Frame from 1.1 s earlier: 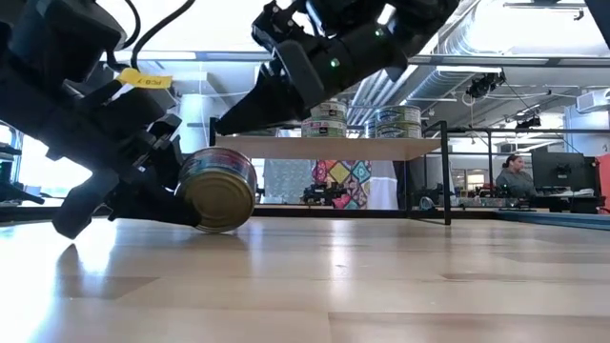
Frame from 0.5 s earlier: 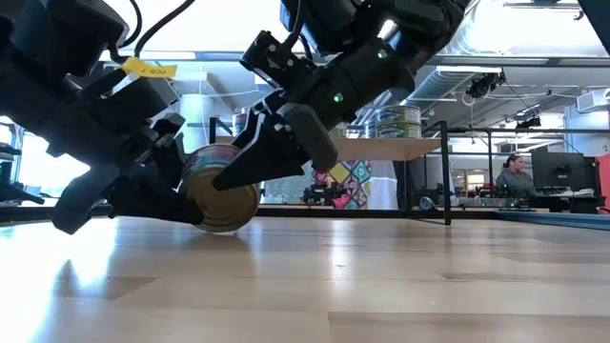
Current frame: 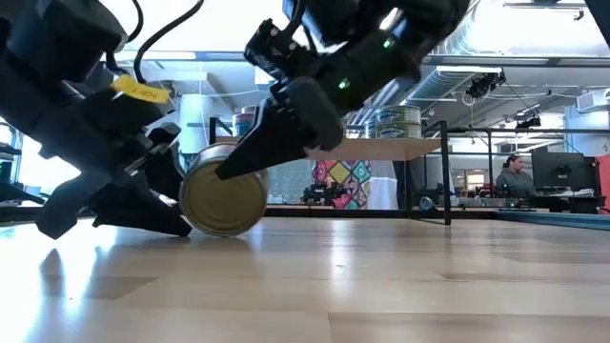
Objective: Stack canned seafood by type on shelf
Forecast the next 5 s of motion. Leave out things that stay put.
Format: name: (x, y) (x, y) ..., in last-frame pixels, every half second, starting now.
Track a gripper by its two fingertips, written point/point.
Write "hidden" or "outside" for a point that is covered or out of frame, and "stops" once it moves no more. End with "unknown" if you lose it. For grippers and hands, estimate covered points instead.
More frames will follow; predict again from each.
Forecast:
red and blue seafood can: (224, 190) (253, 99) (254, 67) (255, 79) (256, 91) (257, 104) stops
robot's left gripper: (202, 210)/(187, 234) (192, 213)/(181, 233) (199, 202)/(190, 219) (199, 201)/(190, 218) (199, 201)/(190, 218) (199, 201)/(190, 217) (200, 200)/(192, 215) (208, 189)/(203, 198) (246, 105)/(239, 93) (199, 68)/(189, 52) (172, 73)/(161, 56)
robot's right gripper: (221, 176)/(221, 172) (247, 90)/(252, 82) (248, 65)/(253, 54) (249, 96)/(250, 83) (256, 107)/(258, 89) (251, 89)/(256, 70) (328, 87)/(324, 84) (462, 75)/(459, 81) (501, 67)/(493, 79) (512, 68)/(501, 78) (514, 69)/(506, 75)

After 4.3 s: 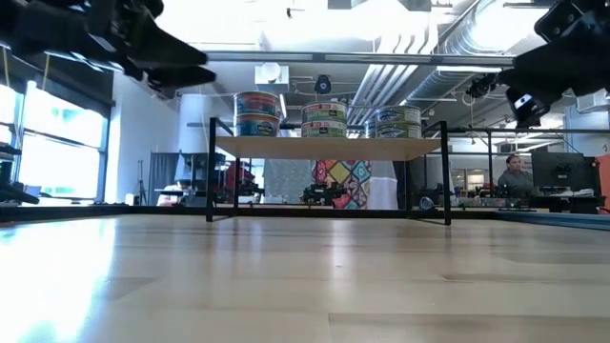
robot's left gripper: (217, 79)/(209, 65) (184, 63)/(172, 46) (155, 73)/(146, 61) (140, 71)/(139, 71) (138, 72)/(138, 72) (141, 87)/(141, 87) stops
robot's right gripper: (512, 63)/(500, 75) (513, 68)/(505, 74) (515, 76)/(507, 82) (516, 80)/(508, 86) (505, 71)/(498, 76) (490, 84)/(484, 88) stops

